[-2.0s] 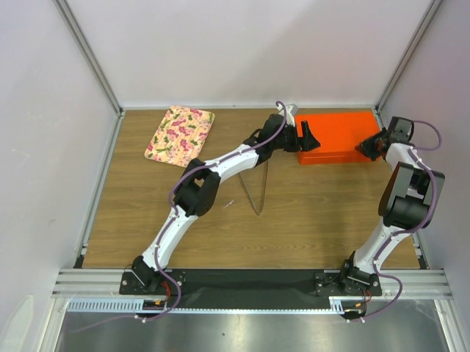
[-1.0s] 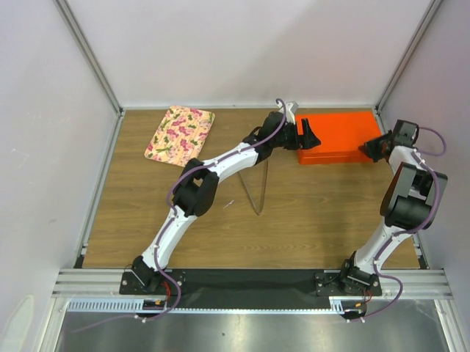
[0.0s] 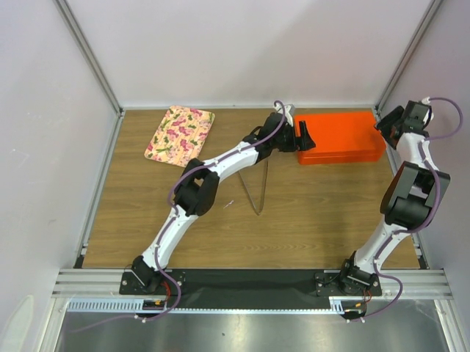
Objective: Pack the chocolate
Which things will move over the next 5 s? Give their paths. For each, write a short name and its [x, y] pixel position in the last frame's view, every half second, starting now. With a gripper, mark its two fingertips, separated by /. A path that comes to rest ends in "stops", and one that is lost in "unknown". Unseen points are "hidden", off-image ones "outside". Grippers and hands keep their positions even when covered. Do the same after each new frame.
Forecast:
robot's left gripper: [297, 147]/[314, 146] [298, 153]/[314, 151] [290, 151]/[306, 150] [289, 133]/[303, 131] [290, 135]/[302, 133] [292, 137]/[298, 136] [293, 137]/[295, 137] [294, 137]/[296, 137] [295, 134]/[297, 134] [295, 138]/[296, 138] [294, 140]/[296, 140]
robot's right gripper: [377, 127]/[388, 139] [375, 132]/[383, 139] [373, 143]/[378, 147] [373, 139]/[381, 147] [371, 138]/[376, 144] [371, 137]/[376, 142] [372, 137]/[376, 140] [377, 135]/[379, 137] [379, 134]/[381, 135] [382, 134]/[382, 135] [382, 137]/[382, 137]

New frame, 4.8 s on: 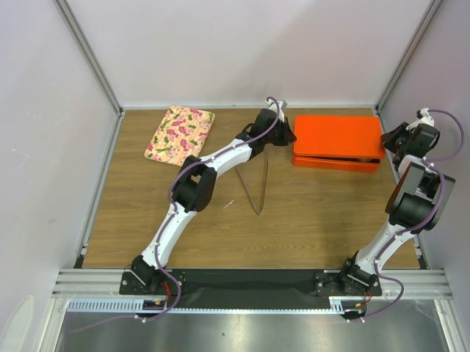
robot's left gripper: [295, 139]/[296, 139] [295, 140]/[296, 140] [297, 142]/[298, 142] [299, 143]/[299, 143] [300, 144]/[300, 144] [299, 141]/[300, 141] [299, 140]/[300, 140] [296, 142]/[300, 143] [292, 142]/[304, 143] [294, 138]/[307, 140] [298, 137]/[311, 139]
robot's right gripper: [382, 135]/[382, 136] [382, 137]/[382, 138] [384, 141]/[385, 141] [383, 145]/[385, 146] [381, 143]/[384, 146] [381, 141]/[383, 143] [380, 139]/[382, 141] [377, 138]/[380, 141] [372, 135]/[377, 140] [369, 134]/[378, 140] [375, 135]/[382, 141]

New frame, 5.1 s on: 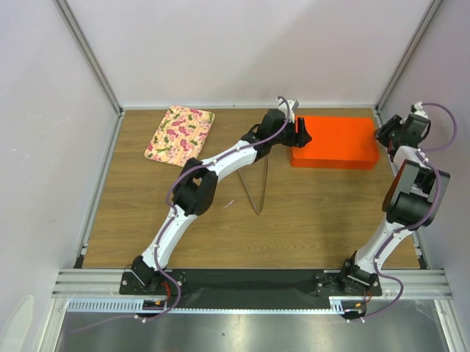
orange box lid: [334, 138] [334, 138] [334, 138] [335, 150] [335, 150] [335, 150] [335, 150] [334, 146] [334, 138] stops
robot's left gripper: [298, 136]/[311, 139] [299, 137]/[311, 140] [296, 135]/[311, 138] [298, 136]/[312, 139] [291, 135]/[306, 138] [269, 139]/[286, 142] [262, 145]/[279, 148] [261, 145]/[278, 148] [262, 144]/[279, 147] [266, 144]/[283, 147] [298, 145]/[312, 152]
robot's right gripper: [375, 131]/[381, 136] [354, 117]/[354, 117] [353, 116]/[354, 116] [352, 117]/[354, 118] [371, 97]/[376, 101] [356, 167]/[356, 167] [339, 186]/[339, 186] [340, 175]/[340, 175] [340, 165]/[340, 165] stops

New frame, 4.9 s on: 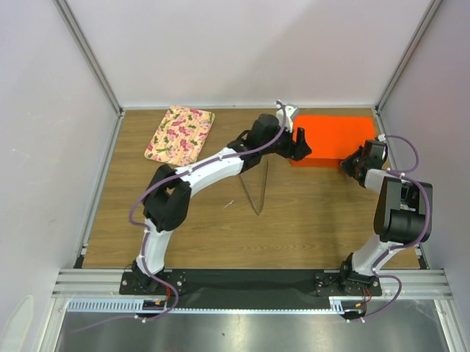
robot's left gripper: [296, 145]/[310, 151] [307, 150]/[320, 156] [306, 143]/[320, 146] [302, 145]/[317, 147] [302, 144]/[317, 146] [301, 145]/[317, 146] [298, 133]/[315, 135] [280, 131]/[298, 132] [274, 128]/[291, 129] [278, 127]/[295, 126] [283, 125]/[298, 123]
robot's right gripper: [340, 163]/[340, 163] [339, 155]/[339, 155] [338, 155]/[338, 155] [337, 155]/[337, 155] [359, 124]/[359, 124] [356, 111]/[356, 111] [353, 108]/[355, 110] [352, 84]/[356, 89] [337, 98]/[344, 106] [376, 124]/[387, 143] [367, 127]/[378, 140]

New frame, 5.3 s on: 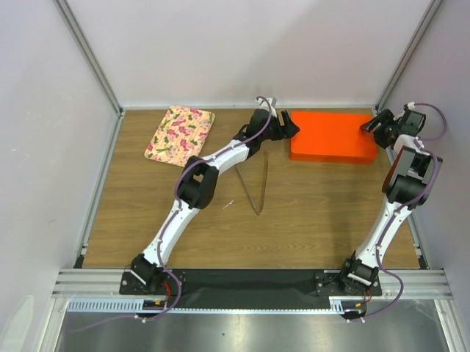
orange box lid: [333, 134] [331, 134] [330, 138] [333, 148] [338, 157] stops
orange chocolate box base: [331, 139] [330, 139] [329, 142] [332, 152] [337, 161] stops
robot's left gripper: [284, 131]/[298, 130] [288, 134]/[301, 132] [287, 139]/[298, 137] [288, 153]/[300, 152] [293, 167]/[307, 166] [286, 157]/[302, 155] [286, 129]/[301, 129] [289, 140]/[303, 140] [290, 142]/[303, 143] [289, 143]/[302, 143] [287, 145]/[301, 145]
robot's right gripper: [361, 127]/[371, 137] [361, 129]/[369, 138] [360, 132]/[369, 141] [362, 140]/[370, 150] [369, 133]/[379, 146] [376, 141]/[385, 157] [357, 172]/[360, 189] [354, 168]/[356, 184] [354, 172]/[355, 186] [354, 170]/[354, 177] [353, 170]/[353, 176]

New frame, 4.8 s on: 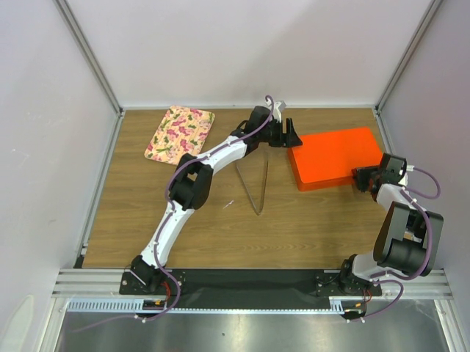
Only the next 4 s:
robot's left gripper: [289, 143]/[302, 144] [282, 140]/[297, 139] [294, 128]/[300, 128] [298, 145]/[303, 145] [298, 145]/[303, 145] [299, 146]/[304, 145] [301, 147]/[307, 147] [302, 146]/[307, 146] [300, 141]/[306, 141]
robot's right gripper: [354, 170]/[354, 176] [353, 170]/[354, 176] [353, 171]/[354, 176] [353, 171]/[354, 176] [366, 173]/[367, 182] [374, 158]/[374, 159] [377, 168]/[377, 168] [357, 145]/[357, 145] [357, 134]/[357, 134]

